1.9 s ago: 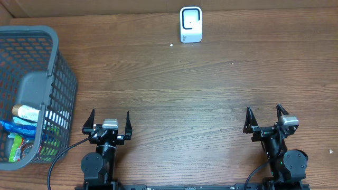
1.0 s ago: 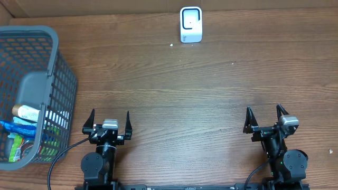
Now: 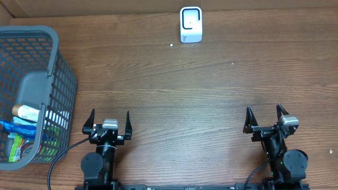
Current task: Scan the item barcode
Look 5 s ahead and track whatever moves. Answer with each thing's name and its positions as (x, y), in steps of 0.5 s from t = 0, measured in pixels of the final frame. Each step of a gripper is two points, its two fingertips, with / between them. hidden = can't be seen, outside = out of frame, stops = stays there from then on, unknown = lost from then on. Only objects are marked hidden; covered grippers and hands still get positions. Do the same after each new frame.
robot's left gripper: (96, 110)/(125, 113) (96, 110)/(125, 113) (96, 110)/(125, 113) (96, 110)/(125, 113) (96, 110)/(125, 113) (96, 110)/(125, 113) (97, 109)/(126, 110) (94, 103)/(125, 107) (89, 78)/(122, 83) (92, 56)/(125, 63) (17, 93)/(42, 70)
robot's right gripper: (249, 107)/(276, 105) (249, 107)/(276, 105) (249, 107)/(276, 105) (249, 107)/(276, 105) (249, 107)/(277, 105) (249, 107)/(277, 105) (248, 108)/(275, 106) (254, 104)/(284, 102) (252, 81)/(283, 76) (244, 64)/(273, 62) (239, 67)/(267, 66)

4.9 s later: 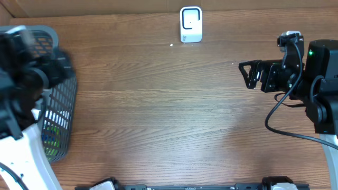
blue snack bar: hidden (22, 130) (22, 130) (22, 130) (21, 117) (24, 84) (48, 59) (91, 75) (133, 91) (151, 97) (151, 97)
robot's left gripper: (32, 77)/(61, 59) (4, 124)/(17, 98) (26, 137)/(37, 112) (35, 139)/(42, 124) (40, 133)/(41, 133) (24, 83)/(24, 83) (77, 47)/(77, 47) (138, 81)/(138, 81) (149, 103)/(150, 103) (142, 94)/(152, 93) (67, 54)/(82, 46)
robot's right gripper: (240, 66)/(268, 64) (236, 71)/(262, 71) (231, 72)/(255, 74) stops

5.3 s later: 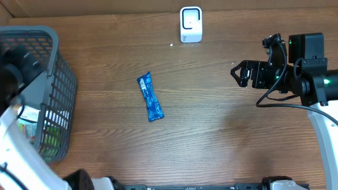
green snack bag: (34, 144) (34, 144) (34, 144) (34, 144) (34, 144) (26, 133) (19, 109) (24, 77) (80, 66) (145, 76) (190, 92)
robot's left gripper: (10, 84)/(33, 62) (12, 138)/(21, 111) (24, 144)/(32, 120) (27, 149)/(34, 128) (35, 144)/(38, 135) (40, 139)/(40, 139) (19, 110)/(19, 110) (7, 61)/(7, 61) (82, 60)/(82, 59) (179, 70)/(179, 70) (184, 88)/(193, 87)

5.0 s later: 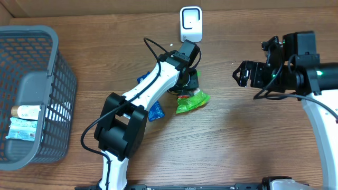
white tube with gold cap: (40, 112) (40, 112) (40, 112) (40, 112) (40, 112) (40, 112) (40, 112) (40, 112) (39, 112) (34, 100) (36, 53)
robot's left gripper: (184, 88)/(193, 87) (175, 72)/(191, 70) (131, 33)/(153, 27) (86, 28)/(111, 19) (40, 35)/(68, 20) (1, 71)/(23, 47) (8, 113)/(21, 89) (41, 123)/(48, 106) (54, 119)/(54, 118) (55, 108)/(55, 107) (35, 46)/(35, 46)
robot's right gripper: (233, 75)/(259, 80) (233, 73)/(257, 78) (230, 69)/(253, 74) (230, 67)/(253, 73) (230, 68)/(253, 72) (230, 70)/(254, 74) (231, 70)/(255, 74) (231, 71)/(255, 76) stops

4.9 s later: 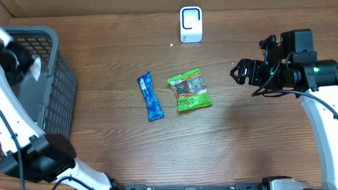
white tube with gold cap: (19, 55) (104, 46) (171, 51) (211, 77) (228, 88) stops
robot's left gripper: (32, 58)/(32, 58) (109, 40)/(110, 39) (190, 70)/(190, 70) (228, 103)/(229, 103) (231, 96)/(239, 94) (211, 58)/(230, 55) (126, 17)/(147, 9) (4, 65)/(22, 45) outside/(6, 101) (20, 139)/(31, 117) (27, 146)/(38, 124)
robot's right gripper: (231, 74)/(255, 78) (234, 72)/(258, 77) (261, 66)/(284, 77) stops

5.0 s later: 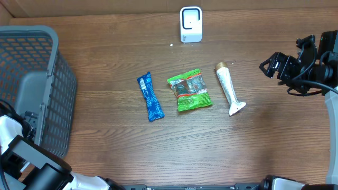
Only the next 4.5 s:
light teal packet: hidden hidden (20, 119) (25, 47) (97, 52) (128, 91) (133, 106) stops
robot's left gripper: (27, 146)/(38, 124) (36, 138)/(37, 137) (37, 123)/(37, 122) (30, 59)/(30, 59) (110, 70)/(110, 70) (128, 104)/(128, 104) (125, 110)/(139, 104) (118, 72)/(133, 67) (120, 62)/(147, 56) (110, 62)/(139, 54)
robot's right gripper: (260, 67)/(283, 78) (260, 67)/(283, 78) (260, 67)/(283, 78) (260, 67)/(283, 78) (260, 67)/(283, 78) (260, 67)/(283, 78) (260, 67)/(282, 79) (247, 66)/(270, 73) (233, 72)/(253, 78) (228, 79)/(246, 84)

